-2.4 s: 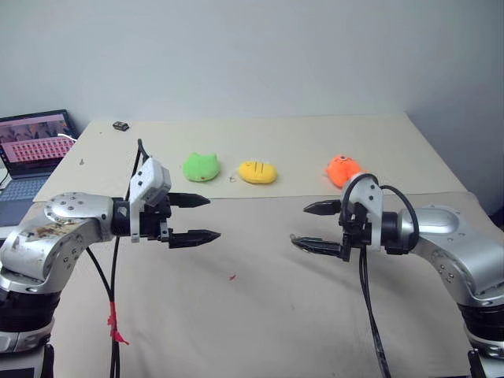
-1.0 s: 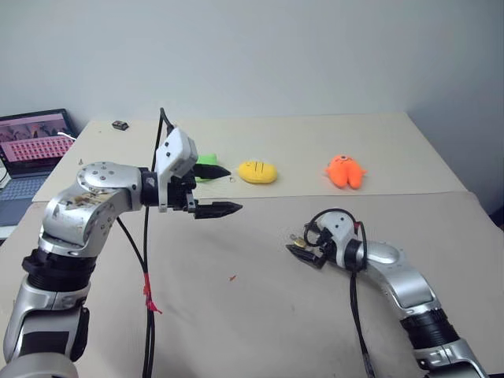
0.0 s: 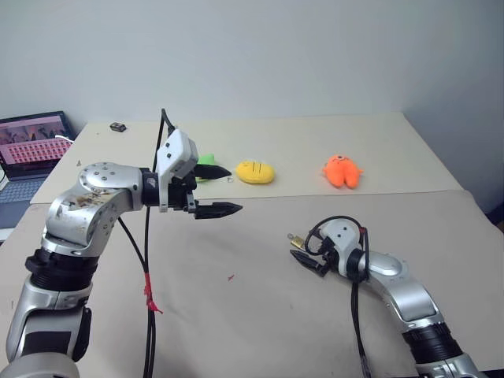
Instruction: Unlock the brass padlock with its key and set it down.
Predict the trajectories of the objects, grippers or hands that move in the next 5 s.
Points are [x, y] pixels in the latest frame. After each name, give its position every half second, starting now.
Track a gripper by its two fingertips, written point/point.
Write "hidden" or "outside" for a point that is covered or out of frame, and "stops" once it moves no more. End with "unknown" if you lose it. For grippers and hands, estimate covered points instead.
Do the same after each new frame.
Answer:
brass padlock: [300, 243] [302, 242] [288, 224] [273, 216] [268, 219] [266, 221] stops
small silver key: [291, 236] [292, 235] [275, 220] [259, 213] [252, 217] [250, 219] [248, 220] [251, 219] hidden hidden hidden
left gripper: [232, 173]/[243, 207] [231, 173]/[243, 206] [233, 190]/[240, 217] [239, 209]/[242, 233] [246, 215]/[247, 240] [248, 215]/[250, 236] [250, 220]/[250, 224] [254, 218]/[254, 221] [257, 219]/[257, 222] [259, 219]/[259, 223] [261, 221]/[262, 227]
right gripper: [309, 232]/[290, 251] [302, 235]/[294, 245] [283, 218]/[279, 229] [266, 207]/[263, 222] [261, 209]/[258, 226] [258, 211]/[256, 229] [256, 212]/[253, 230] [259, 210]/[257, 228] [256, 211]/[254, 229] stops

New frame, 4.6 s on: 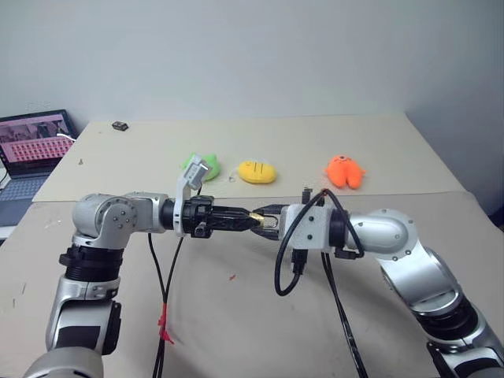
brass padlock: [263, 220] [264, 222] [265, 222] [266, 221] [267, 220] [269, 219] [272, 214] stops
left gripper: [260, 219]/[260, 224] [262, 221]/[262, 227] [263, 221]/[264, 229] [264, 221]/[266, 231] [265, 221]/[267, 228] [267, 220]/[268, 224] [269, 215]/[269, 218] stops
right gripper: [252, 211]/[250, 229] [254, 213]/[253, 231] [256, 212]/[254, 231] [257, 212]/[256, 230] [259, 211]/[257, 229] [260, 210]/[259, 228] [270, 206]/[265, 235] [287, 205]/[284, 215] [284, 209]/[284, 212] [289, 214]/[288, 217] [294, 219]/[293, 222]

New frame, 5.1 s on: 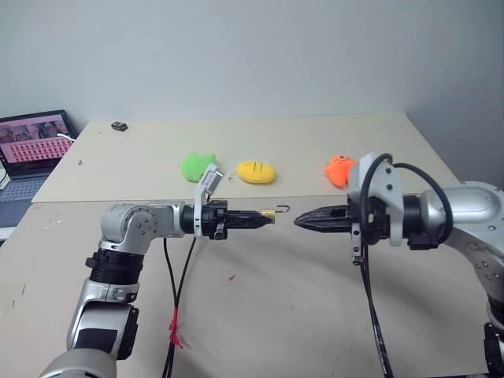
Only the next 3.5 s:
brass padlock: [273, 213] [275, 215] [276, 215] [247, 255] [247, 259] [243, 254] [235, 255] [251, 255]
small silver key: hidden hidden hidden hidden hidden hidden [223, 257] [239, 257]
left gripper: [271, 217]/[271, 220] [272, 219]/[272, 222] [273, 220]/[273, 223] [245, 258]/[244, 262] [247, 264]/[247, 267] [236, 252]/[233, 255] [182, 240]/[178, 248] [177, 225]/[192, 254]
right gripper: [295, 220]/[294, 223] [285, 210]/[284, 213] [307, 160]/[306, 162] [295, 206]/[288, 240] [295, 201]/[285, 241] [297, 187]/[283, 226] [298, 195]/[285, 232] [302, 224]/[291, 257]

